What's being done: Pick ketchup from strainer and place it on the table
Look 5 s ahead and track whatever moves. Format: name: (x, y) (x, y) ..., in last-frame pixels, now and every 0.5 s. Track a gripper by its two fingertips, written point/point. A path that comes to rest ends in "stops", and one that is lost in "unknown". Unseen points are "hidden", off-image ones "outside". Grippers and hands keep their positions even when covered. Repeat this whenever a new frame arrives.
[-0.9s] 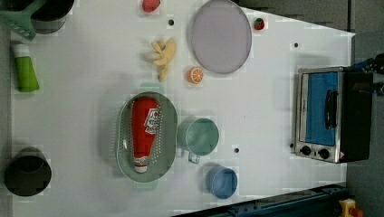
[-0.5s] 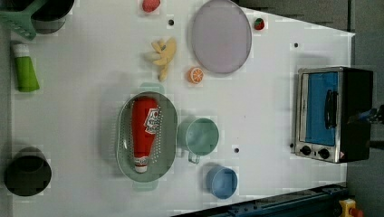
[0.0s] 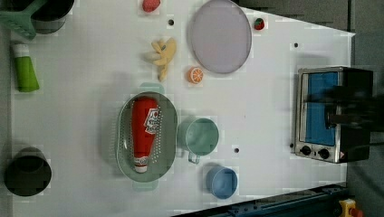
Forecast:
red ketchup bottle: (144, 129) (144, 129) (144, 129) (144, 130) (144, 131) (147, 131) (157, 131) (199, 121) (255, 84) (294, 89) (274, 109)
black robot gripper: (305, 98)/(329, 119) (206, 124)/(233, 126) (157, 129)/(184, 132) (138, 133)/(164, 135) (128, 138)/(153, 138) (134, 137)/(156, 137) (146, 135)/(166, 136) (187, 122)/(208, 125) (245, 82)/(262, 93) (288, 85)/(303, 99) (268, 104)/(281, 117)

